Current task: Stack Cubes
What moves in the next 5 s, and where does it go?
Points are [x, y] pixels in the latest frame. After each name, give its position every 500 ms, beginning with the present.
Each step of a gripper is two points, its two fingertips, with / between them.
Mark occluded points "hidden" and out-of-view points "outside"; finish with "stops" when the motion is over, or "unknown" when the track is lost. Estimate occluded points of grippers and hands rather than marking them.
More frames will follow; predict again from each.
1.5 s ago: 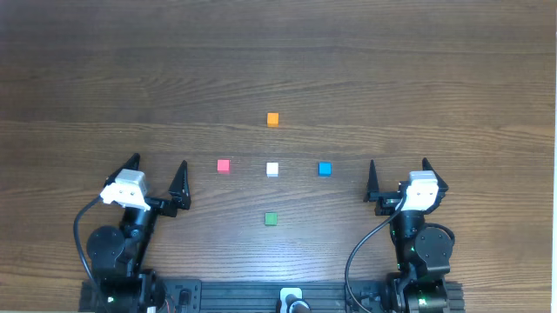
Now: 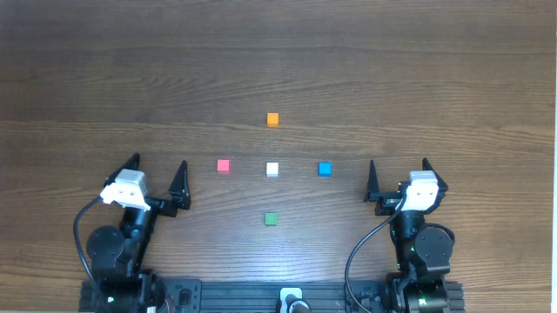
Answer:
robot's left gripper: [140, 155]/[184, 163] [140, 155]/[184, 163] [153, 157]/[193, 165] [189, 162]/[225, 164] [204, 170]/[242, 166] [204, 166]/[242, 163] [208, 168]/[242, 169] [210, 169]/[235, 170] [217, 168]/[230, 169] [220, 170]/[228, 170] [258, 152]/[267, 151]

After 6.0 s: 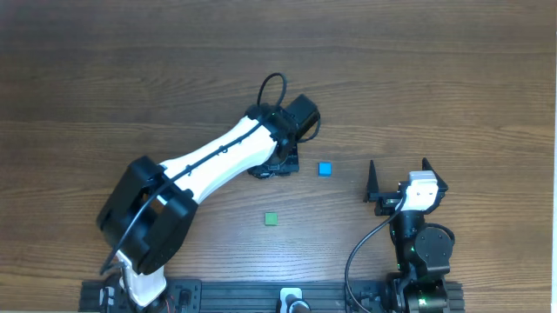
robot's left gripper: [270, 170]/[278, 169] [268, 169]/[276, 168] [268, 168]/[276, 168] [269, 169]/[277, 168] [269, 169]/[277, 168] [262, 169]/[284, 168] [259, 156]/[288, 153] [262, 121]/[290, 117] [263, 124]/[289, 122] [258, 119]/[283, 119] [264, 123]/[283, 123]

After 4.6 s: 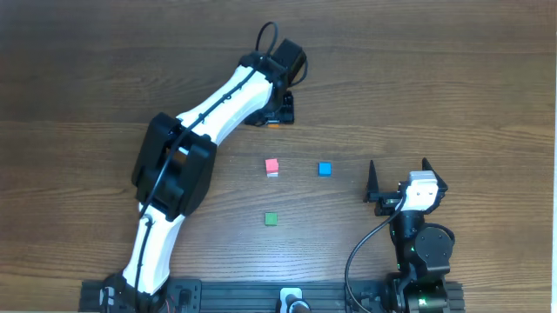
robot's left gripper: [259, 121]/[283, 120] [265, 124]/[282, 123] [270, 124]/[278, 124] [273, 124]/[281, 124] [281, 150]/[289, 150] [271, 161]/[279, 160] [268, 164]/[276, 163] stops

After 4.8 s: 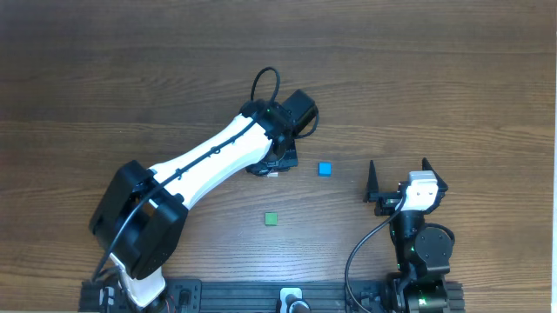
robot's left gripper: [268, 165]/[276, 164] [269, 167]/[277, 166] [267, 168]/[281, 166] [255, 166]/[294, 160] [194, 101]/[229, 81] [126, 62]/[169, 45] [63, 78]/[112, 65] [113, 134]/[156, 134] [129, 148]/[172, 155] [136, 150]/[181, 160] [139, 154]/[186, 164]

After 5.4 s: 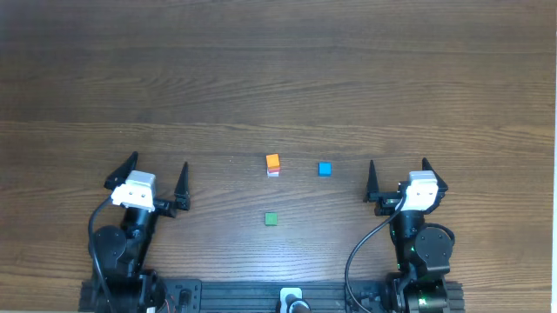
robot's right gripper: [374, 162]/[421, 160] [375, 162]/[422, 159] [373, 161]/[418, 159] [381, 154]/[429, 156] [350, 163]/[395, 169] [293, 184]/[337, 183] [257, 217]/[301, 211] [253, 216]/[296, 217] [262, 223]/[303, 224] [258, 219]/[299, 219] [257, 221]/[297, 219]

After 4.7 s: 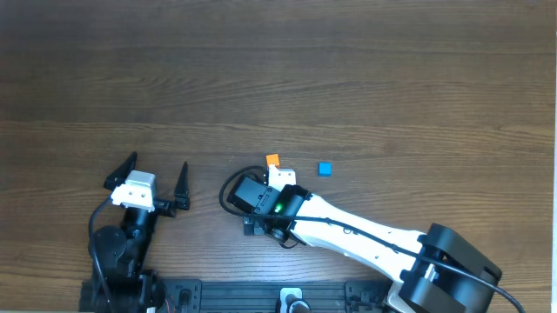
robot's right gripper: [256, 219]/[297, 218] [255, 220]/[294, 218] [258, 218]/[293, 216] [260, 218]/[293, 217] [263, 219]/[288, 218] [263, 221]/[285, 220] [267, 220]/[281, 220] [269, 220]/[278, 220] [271, 220]/[276, 220] [275, 212]/[280, 212] [278, 170]/[283, 170]

